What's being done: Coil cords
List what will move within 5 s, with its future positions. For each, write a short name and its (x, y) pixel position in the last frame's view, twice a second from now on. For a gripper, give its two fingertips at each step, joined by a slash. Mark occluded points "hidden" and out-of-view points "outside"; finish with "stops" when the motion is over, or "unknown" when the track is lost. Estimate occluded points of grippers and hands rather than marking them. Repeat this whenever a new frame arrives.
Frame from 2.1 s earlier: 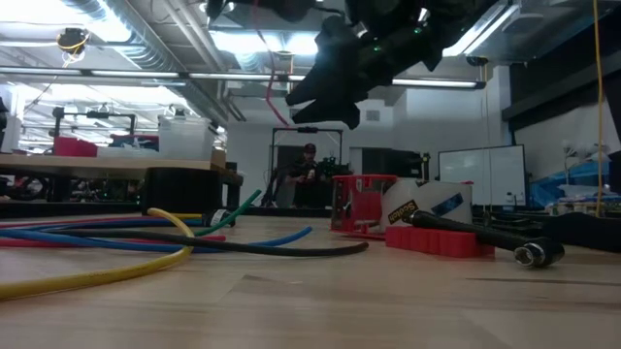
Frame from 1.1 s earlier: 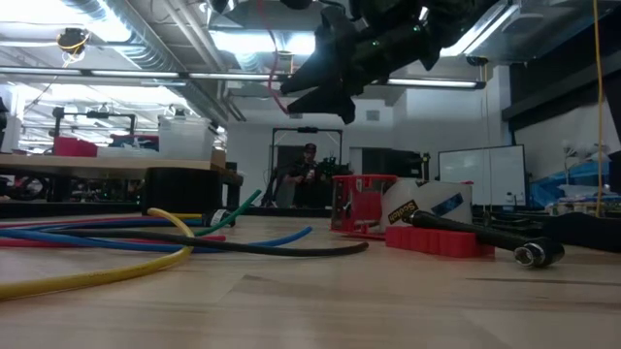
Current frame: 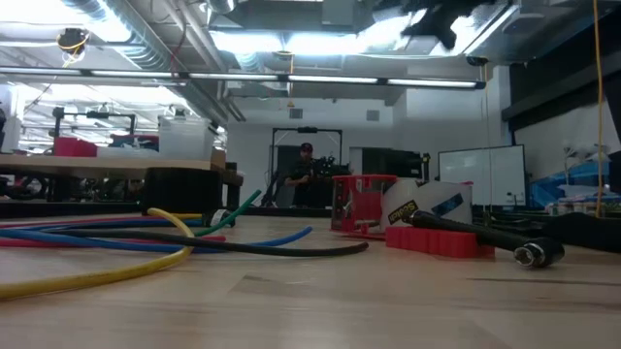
red wire: (182, 17) (177, 56) (221, 64) (289, 66) (314, 58) (338, 50) (363, 42) (361, 43) (361, 43) (370, 50) (389, 48)
black spool: hidden (206, 8) (236, 6) (291, 6) (310, 4) (329, 3) (347, 1) (347, 1) (348, 2) (354, 10) (361, 38)
robot's left gripper: outside (198, 22)/(198, 22) (233, 25)/(233, 25) (287, 19)/(287, 19) outside outside outside outside outside (352, 14)/(352, 14) (353, 54)/(353, 54)
robot's right gripper: (398, 22)/(398, 43) outside/(447, 11) (434, 37)/(429, 63) (409, 74)/(409, 101) (406, 80)/(403, 107) (399, 68)/(393, 92) (373, 65)/(369, 88) (360, 65)/(357, 80) (361, 70)/(361, 71) (380, 77)/(380, 77) (399, 62)/(399, 62)

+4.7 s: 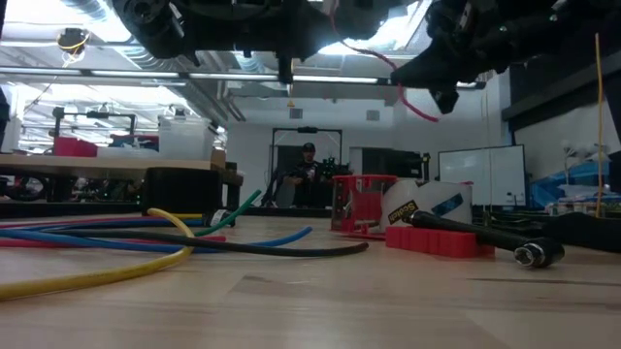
red wire: (376, 55) (398, 43) (383, 36) (360, 37) (344, 47) (343, 64) (346, 70) (349, 81) (352, 92) (344, 97) (292, 79)
black spool: (357, 15) (363, 53) (357, 63) (355, 66) (353, 64) (354, 54) (356, 47) (352, 53) (348, 60) (343, 70) (326, 90)
robot's left gripper: (353, 29)/(353, 29) (351, 69)/(351, 69) (346, 80)/(346, 80) (343, 82)/(343, 82) (337, 86)/(337, 86) (347, 65)/(347, 65) (345, 70)/(345, 70) (330, 75)/(330, 75) (331, 76)/(331, 76) (330, 80)/(330, 80) (307, 103)/(307, 103)
robot's right gripper: (390, 81)/(390, 82) (401, 54)/(401, 55) (394, 34)/(394, 35) (369, 24)/(369, 24) (332, 29)/(332, 29) (336, 61)/(337, 62) (345, 82)/(345, 83) (349, 92)/(349, 93) (352, 98)/(355, 104) (361, 113)/(363, 118) (381, 139)/(383, 143)

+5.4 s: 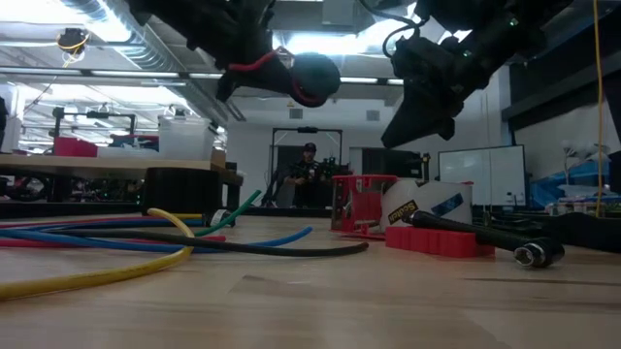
red wire: (286, 66) (275, 65) (268, 50) (260, 37) (258, 31) (260, 20) (266, 15) (285, 29) (296, 40) (311, 45) (361, 47)
black spool: (313, 80) (308, 82) (308, 73) (305, 62) (305, 57) (310, 44) (314, 32) (315, 27) (315, 25) (314, 22) (317, 20)
robot's left gripper: (296, 92)/(296, 92) (288, 95)/(288, 95) (288, 90)/(288, 90) (285, 81)/(285, 81) (286, 77)/(286, 77) (289, 64)/(289, 64) (296, 53)/(296, 53) (298, 49)/(298, 49) (298, 49)/(298, 49) (295, 51)/(295, 44) (264, 28)/(264, 13)
robot's right gripper: (384, 143)/(386, 146) (382, 141)/(386, 146) (351, 93)/(355, 106) (349, 40)/(341, 62) (339, 43)/(331, 64) (336, 42)/(330, 58) (337, 39)/(331, 54) (334, 31)/(330, 40) (327, 34)/(326, 35) stops

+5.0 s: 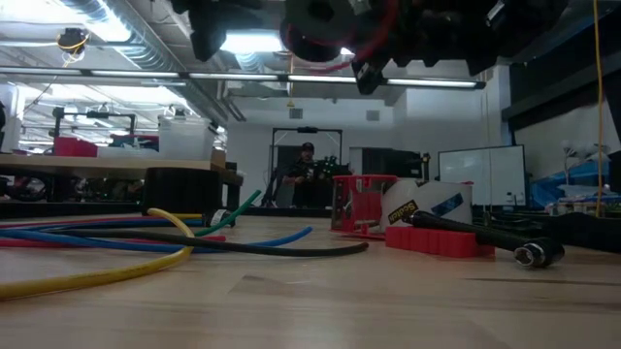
red wire: (361, 47) (257, 93) (283, 107) (293, 103) (291, 94) (291, 88) (290, 85) (290, 79) (290, 68) (290, 64) (299, 76)
black spool: (317, 20) (317, 20) (323, 43) (326, 43) (325, 35) (324, 26) (324, 20) (325, 14) (326, 7) (326, 5) (323, 26)
robot's left gripper: (264, 28)/(264, 13) (238, 36)/(238, 27) (241, 87)/(242, 69) (275, 133)/(282, 126) (279, 120)/(286, 116) (279, 119)/(288, 114) (280, 122)/(289, 116) (279, 122)/(290, 116) (280, 122)/(291, 115) (282, 121)/(285, 119) (286, 120)/(286, 119)
robot's right gripper: (327, 33)/(327, 33) (327, 34)/(327, 34) (334, 48)/(334, 49) (339, 49)/(339, 49) (338, 40)/(338, 40) (337, 31)/(337, 31) (338, 29)/(338, 29) (338, 25)/(338, 26) (338, 10)/(338, 10) (338, 12)/(338, 12) (337, 26)/(338, 27)

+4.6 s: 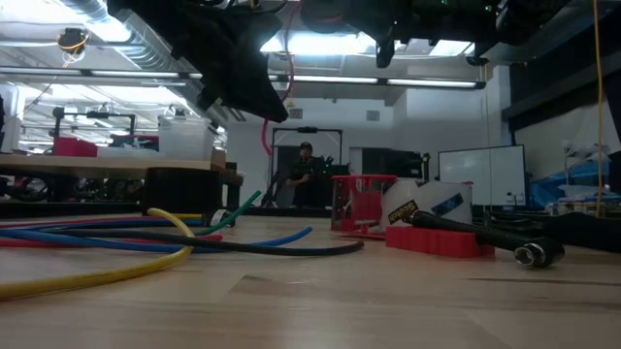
red wire: (290, 64) (301, 79) (320, 85) (339, 88) (352, 93) (354, 103) (342, 112) (323, 112) (311, 83) (302, 63) (300, 62)
black spool: (326, 5) (322, 31) (322, 55) (324, 79) (325, 100) (326, 114) (330, 115) (334, 101) (331, 66) (324, 42) (320, 40)
robot's left gripper: (283, 120)/(285, 119) (292, 122)/(293, 122) (350, 120)/(350, 120) (375, 79)/(375, 79) (371, 89)/(371, 89) (368, 95)/(368, 95) (366, 80)/(366, 80) (327, 69)/(327, 69) (296, 71)/(296, 71) (292, 76)/(293, 73) (292, 79)/(292, 78)
robot's right gripper: (338, 12)/(338, 13) (337, 33)/(337, 34) (341, 56)/(341, 56) (340, 66)/(341, 66) (336, 101)/(336, 101) (334, 100)/(334, 100) (344, 122)/(344, 122) (349, 99)/(349, 99) (349, 79)/(348, 79) (333, 36)/(333, 36) (331, 45)/(331, 45)

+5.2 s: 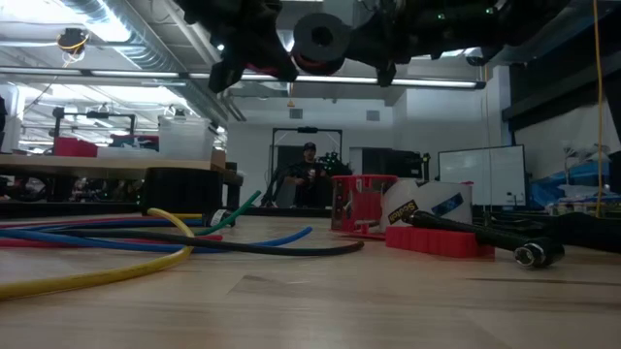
black spool: (320, 44) (316, 32) (316, 36) hidden hidden hidden hidden hidden hidden hidden hidden
robot's left gripper: (292, 79)/(293, 78) (301, 72)/(301, 72) (319, 72)/(319, 71) (320, 76)/(320, 75) (322, 41)/(322, 41) (333, 0)/(333, 0) outside outside outside outside outside
robot's right gripper: (331, 48)/(331, 48) (330, 33)/(330, 33) (331, 41)/(331, 41) (329, 31)/(329, 31) outside outside outside outside outside outside outside

